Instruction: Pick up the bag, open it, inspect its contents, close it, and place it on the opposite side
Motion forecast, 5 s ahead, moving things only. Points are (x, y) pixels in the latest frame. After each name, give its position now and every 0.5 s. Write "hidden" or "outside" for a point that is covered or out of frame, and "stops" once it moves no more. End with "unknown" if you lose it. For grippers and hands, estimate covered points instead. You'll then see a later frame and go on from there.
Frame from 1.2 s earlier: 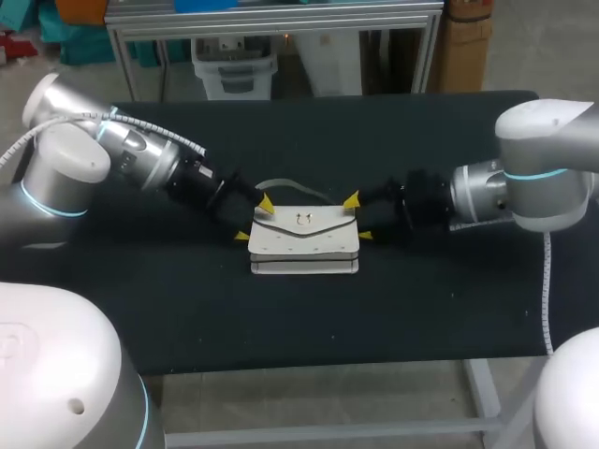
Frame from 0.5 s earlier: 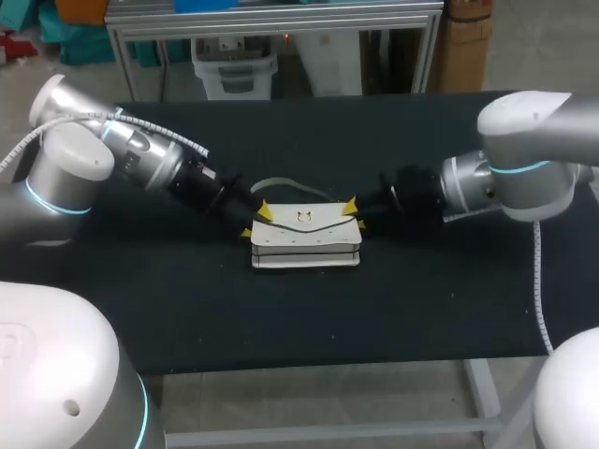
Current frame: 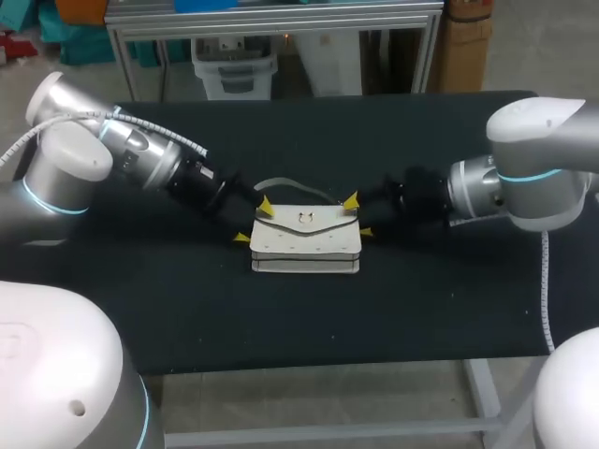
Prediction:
white handbag: (305, 237) (305, 237) (305, 237) (304, 236) (311, 232) (337, 227) (368, 215) (400, 200) (433, 183) (472, 158) (498, 147)
robot's left gripper: (258, 223) (251, 224) (242, 220) (233, 217) (225, 214) (212, 209) (215, 204) (184, 183) (164, 161) (159, 150) (162, 147)
robot's right gripper: (355, 219) (364, 216) (360, 228) (355, 230) (356, 225) (389, 216) (393, 214) (424, 196) (484, 175) (519, 147) (550, 136)

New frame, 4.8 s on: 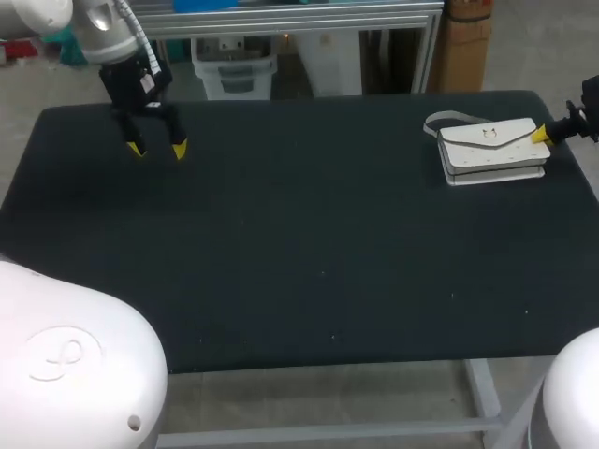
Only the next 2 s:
white handbag: (492, 151) (506, 142) (502, 140) stops
robot's right gripper: (539, 140) (553, 132) (549, 128) (560, 117) (561, 116)

